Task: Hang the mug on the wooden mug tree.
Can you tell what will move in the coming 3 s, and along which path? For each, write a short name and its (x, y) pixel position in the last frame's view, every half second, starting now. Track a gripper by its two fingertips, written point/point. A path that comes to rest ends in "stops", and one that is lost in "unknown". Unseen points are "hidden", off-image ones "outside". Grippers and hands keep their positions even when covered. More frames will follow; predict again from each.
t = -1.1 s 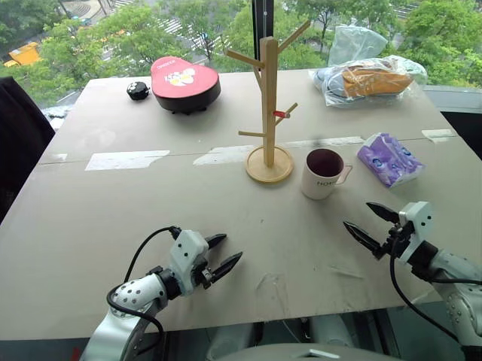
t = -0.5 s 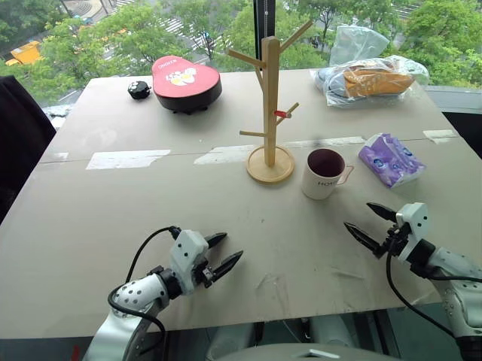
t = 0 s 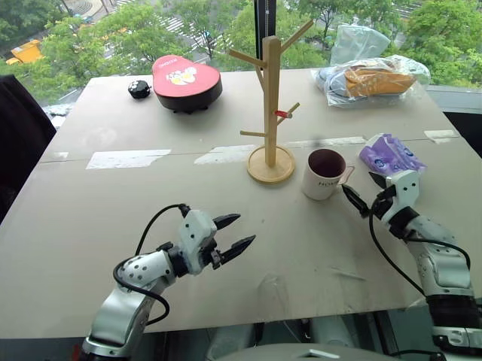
pale pink HOME mug: (325, 174) (320, 168) (314, 162) (302, 149) (279, 142) (275, 139) (273, 140)
left gripper: (241, 215)/(256, 235) (244, 201)/(259, 221) (239, 190)/(254, 208) (234, 179)/(251, 196) (232, 163)/(251, 180) (230, 182)/(248, 197) (231, 203)/(248, 217)
right gripper: (369, 171)/(341, 184) (353, 156)/(334, 168) (339, 141)/(328, 151) (322, 120)/(316, 128) (295, 108)/(290, 117) (314, 118)/(304, 130) (342, 135)/(325, 151)

